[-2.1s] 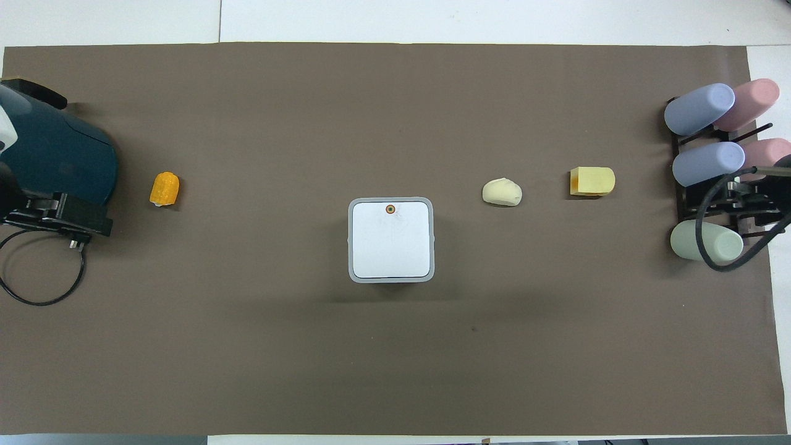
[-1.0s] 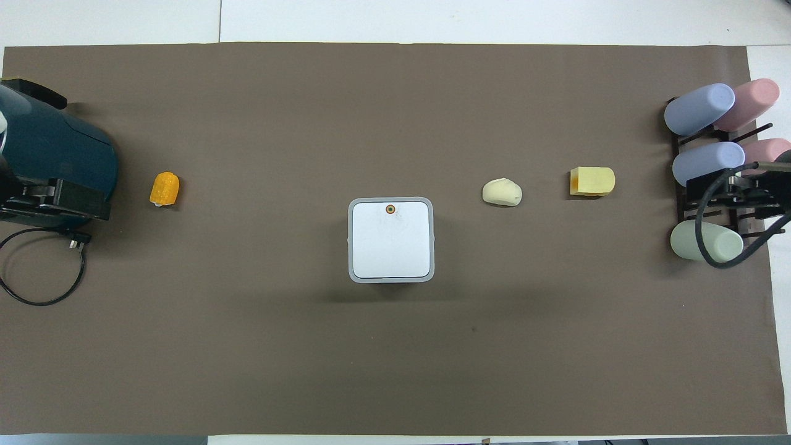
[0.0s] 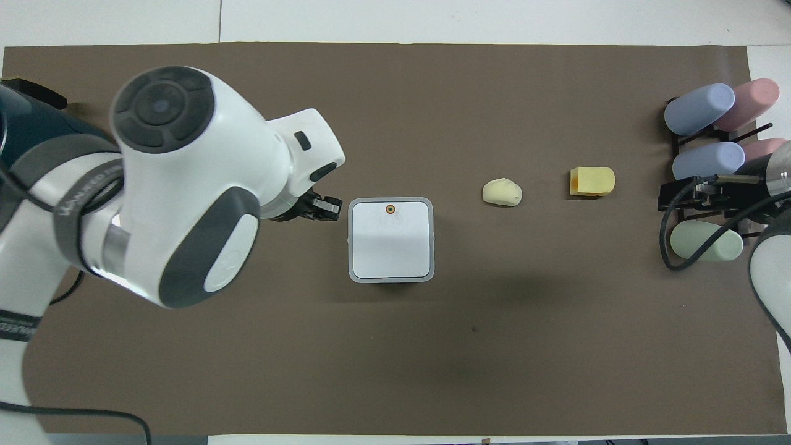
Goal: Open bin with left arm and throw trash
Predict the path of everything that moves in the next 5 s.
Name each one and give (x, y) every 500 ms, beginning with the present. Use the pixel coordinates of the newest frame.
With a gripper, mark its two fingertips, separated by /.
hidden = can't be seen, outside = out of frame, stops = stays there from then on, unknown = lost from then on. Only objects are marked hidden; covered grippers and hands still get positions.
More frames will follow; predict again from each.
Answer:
white bin lid: (391, 240) (391, 240) (391, 240) (391, 240) (391, 240) (391, 240) (391, 246) (391, 268) stops
yellow cake wedge: (592, 182) (592, 182) (592, 182) (591, 182) (586, 180) (585, 177) (609, 178) (649, 196) (666, 214) (607, 221) (505, 215)
robot's left gripper: (311, 209)/(310, 209) (375, 199)/(374, 199) (388, 196)/(388, 196) (391, 201)/(391, 201) (389, 204)/(388, 204) (389, 205)/(388, 205) (384, 207)/(384, 207) (337, 212)/(336, 212) (217, 217)/(212, 216) (150, 221)/(94, 212) (102, 220)/(34, 212)
robot's right gripper: (726, 209)/(662, 203) (666, 183)/(615, 178) (651, 193)/(606, 187) (627, 189)/(585, 186) (614, 184)/(574, 184) (586, 179)/(581, 179) (609, 180)/(604, 180) (659, 204)/(652, 204) (683, 225)/(676, 226) (624, 229)/(617, 229) (504, 229)/(498, 228)

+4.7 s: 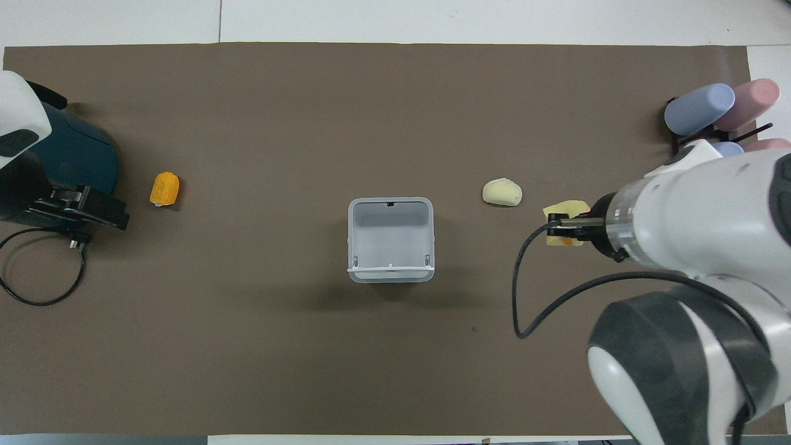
yellow cake wedge: (567, 222) (455, 208) (402, 209) (397, 235) (371, 257) stops
cream dumpling: (502, 192) hidden hidden hidden hidden hidden hidden (501, 192) (499, 190) (500, 187) (453, 200)
orange corn piece: (164, 189) (164, 189) (164, 189) (164, 189) (164, 189) (164, 189) (164, 189) (164, 189) (164, 189) (164, 188) (172, 174)
robot's left gripper: (121, 220)/(55, 210) (97, 220)/(30, 213) (101, 208)/(33, 203) (108, 209)/(39, 203) (108, 209)/(39, 204) (113, 205)/(46, 199) (146, 191)/(96, 177) (174, 181)/(133, 164) (175, 189)/(135, 172) (177, 191)/(145, 177) (187, 166)/(168, 161)
robot's right gripper: (577, 229)/(570, 229) (458, 216)/(452, 215) (402, 219)/(396, 217) (404, 242)/(384, 237) (426, 247)/(376, 232) (485, 197)/(437, 183) (537, 181)/(492, 191) (530, 181)/(491, 201) (511, 190)/(496, 199) (514, 187)/(508, 189) (450, 210)/(444, 212)

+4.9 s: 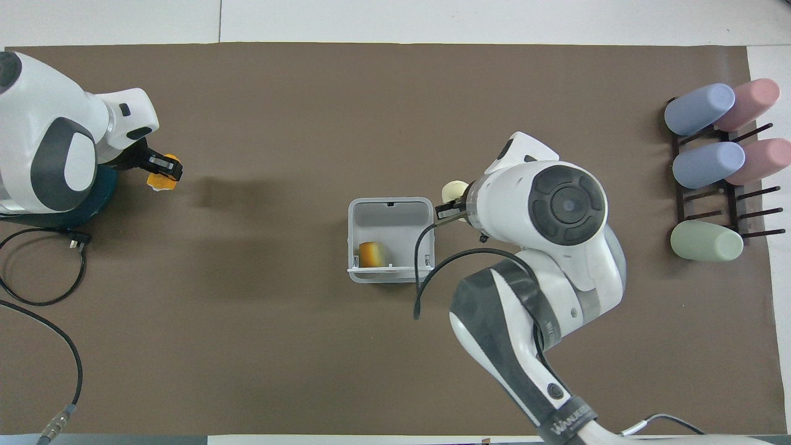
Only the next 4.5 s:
cream dumpling: (457, 198) (430, 210) (403, 223) (393, 233) stops
orange corn piece: (163, 173) (216, 177) (268, 181) (308, 193) (370, 218) (391, 234) stops
robot's left gripper: (175, 173)/(156, 167) (274, 176)/(253, 173) (282, 178)/(261, 175) (318, 186)/(297, 185) (400, 219)/(378, 216) (400, 225)/(376, 222) (405, 216)/(355, 212) (263, 162)/(204, 164) (116, 184)/(52, 181) (105, 210)/(37, 207)
robot's right gripper: (466, 203)/(459, 205) (417, 227)/(410, 228) (425, 228)/(392, 233) (483, 200)/(431, 200) (595, 170)/(540, 168) (660, 177)/(600, 172) (705, 178)/(641, 169) (705, 188)/(640, 180) (705, 191)/(640, 184) (724, 200)/(656, 193)

